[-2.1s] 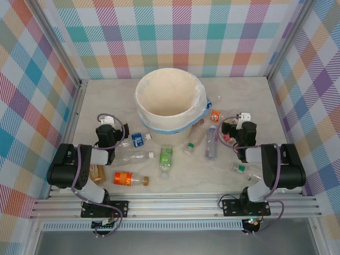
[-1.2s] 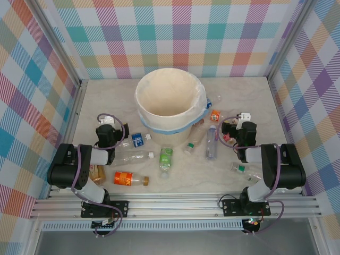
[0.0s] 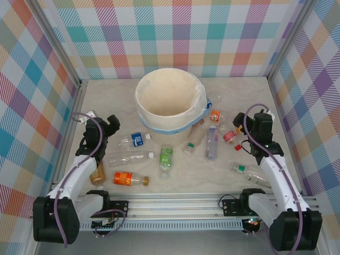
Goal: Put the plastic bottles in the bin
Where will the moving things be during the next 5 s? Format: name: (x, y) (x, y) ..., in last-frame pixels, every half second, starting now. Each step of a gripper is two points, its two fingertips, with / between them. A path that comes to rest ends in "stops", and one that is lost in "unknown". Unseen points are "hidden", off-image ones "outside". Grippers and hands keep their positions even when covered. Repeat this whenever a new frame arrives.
clear bottle with green neck band: (252, 175) (253, 173) (253, 170) (252, 165) (242, 145) (232, 126) (196, 86) (176, 67) (163, 92) (160, 107) (161, 108)
robot's left gripper: (95, 128)/(112, 118) (98, 144)/(113, 131) (99, 148)/(112, 134) (99, 150)/(113, 136) (101, 151)/(115, 137) (103, 151)/(116, 136) (104, 153)/(116, 138) (104, 156)/(116, 141) (103, 165)/(115, 148) (101, 179)/(111, 160) (108, 184)/(117, 165)
robot's right gripper: (241, 117)/(257, 128) (262, 149)/(267, 170) (258, 164)/(257, 183) (258, 166)/(257, 176) (261, 153)/(262, 163) (236, 121)/(240, 126) (191, 81)/(196, 81) (169, 63)/(178, 61) (157, 92)/(165, 85) (157, 95)/(168, 84) (168, 92)/(184, 78)

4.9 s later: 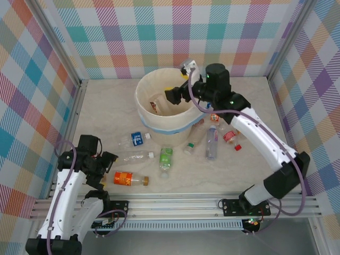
orange-label bottle with gold cap: (126, 179) (126, 179) (127, 176) (127, 174) (127, 144) (113, 108) (130, 79) (156, 81) (168, 98) (169, 104) (172, 111)
robot's left gripper: (106, 183)/(115, 163) (117, 187)/(123, 170) (122, 182)/(127, 169) (123, 176)/(127, 166) (122, 144)/(126, 136) (104, 106)/(110, 99) (120, 71)/(125, 65) (152, 72)/(161, 69) (162, 93)/(172, 92) (163, 97)/(177, 96) (166, 89)/(184, 85)
robot's right gripper: (165, 89)/(180, 76) (183, 112)/(197, 97) (187, 116)/(202, 101) (187, 113)/(203, 100) (188, 106)/(206, 98) (191, 106)/(210, 101) (199, 105)/(218, 102) (201, 107)/(220, 105) (204, 110)/(223, 110) (214, 113)/(233, 116) (216, 125)/(235, 130)

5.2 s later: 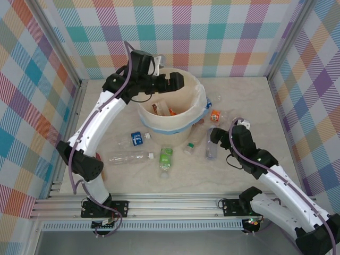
blue-tinted clear bottle: (212, 143) (212, 143) (212, 143) (213, 143) (215, 142) (215, 125) (215, 104) (182, 79) (164, 83) (160, 94) hidden
robot's left gripper: (165, 86)/(183, 83) (138, 96)/(156, 90) (100, 119)/(119, 108) (99, 129)/(116, 116) (109, 130)/(124, 117) (111, 132)/(126, 119) (112, 132)/(126, 119) (110, 136)/(124, 122) (109, 137)/(121, 123) (109, 139)/(121, 125) (109, 144)/(122, 129)
robot's right gripper: (216, 131)/(235, 137) (211, 143)/(229, 149) (207, 150)/(223, 153) (207, 149)/(220, 151) (211, 148)/(220, 150) (212, 137)/(220, 138) (209, 114)/(217, 113) (181, 93)/(188, 86) (166, 95)/(172, 89) (163, 106)/(170, 98) (164, 114)/(174, 103)

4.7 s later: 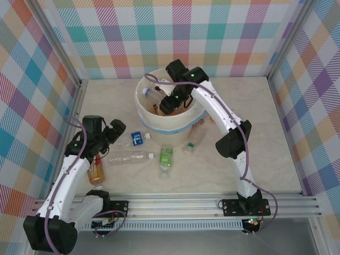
clear bottle with white cap: (131, 157) (131, 157) (131, 157) (131, 157) (130, 157) (129, 158) (128, 159) (126, 152) (121, 135) (125, 104) (131, 70)
robot's left gripper: (109, 141)/(121, 127) (109, 144)/(122, 129) (108, 149)/(120, 133) (110, 161)/(120, 144) (121, 172)/(127, 154) (122, 168)/(125, 150) (121, 161)/(124, 151) (115, 158)/(120, 150) (110, 130)/(118, 124) (103, 95)/(111, 90) (121, 64)/(129, 60)
robot's right gripper: (164, 111)/(171, 103) (164, 112)/(174, 101) (164, 101)/(179, 88) (172, 102)/(189, 93) (174, 108)/(188, 97) (175, 110)/(189, 100) (175, 110)/(189, 100) (175, 109)/(190, 98) (177, 106)/(193, 98) (180, 106)/(197, 100) (182, 105)/(200, 101)

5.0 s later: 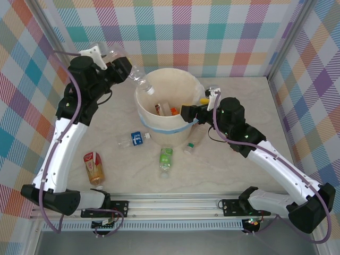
clear bottle with white cap: (131, 70) (164, 83) (173, 95) (176, 104) (177, 108) stops
red-label bottle with red cap: (232, 134) (232, 134) (232, 134) (232, 134) (232, 134) (232, 134) (230, 134) (228, 132) (226, 129) (226, 121) (211, 109)
robot's left gripper: (120, 64)/(128, 60) (156, 75)/(164, 73) (168, 88)/(177, 85) (167, 98)/(184, 93) (165, 93)/(181, 88) (148, 92)/(164, 86) (123, 99)/(141, 94) (110, 116)/(129, 107) (106, 121)/(123, 110) (108, 121)/(123, 110) (119, 122)/(134, 112)
robot's right gripper: (182, 105)/(200, 101) (189, 106)/(207, 105) (200, 108)/(215, 112) (209, 108)/(223, 115) (219, 117)/(235, 125) (218, 127)/(235, 134) (221, 128)/(237, 132) (221, 134)/(234, 136) (219, 134)/(230, 135) (219, 121)/(231, 122) (217, 102)/(229, 103)

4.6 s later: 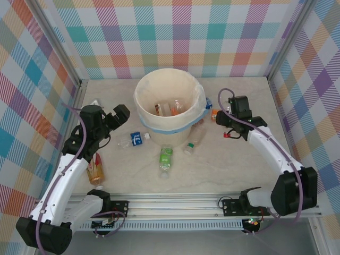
red-label bottle with red cap: (226, 119) (207, 106) (188, 93) (169, 80) (161, 98) (159, 110) stops
amber bottle with red and gold label: (95, 169) (95, 169) (95, 169) (95, 169) (95, 169) (95, 169) (95, 169) (95, 170) (99, 170) (106, 166) (105, 147)
robot's left gripper: (109, 120)/(124, 109) (120, 122)/(135, 113) (117, 124)/(133, 114) (113, 125)/(129, 115) (114, 129)/(129, 118) (115, 130)/(130, 119) (104, 133)/(119, 120) (78, 155)/(91, 139) (90, 169)/(103, 153) (98, 163)/(105, 152) (93, 143)/(100, 133)
robot's right gripper: (220, 117)/(232, 118) (215, 97)/(227, 97) (187, 75)/(198, 73) (161, 82)/(171, 78) (150, 98)/(163, 92) (156, 95)/(173, 87) (176, 101)/(196, 94) (189, 97)/(211, 94) (190, 98)/(211, 97) (190, 100)/(212, 100) (194, 106)/(215, 105)

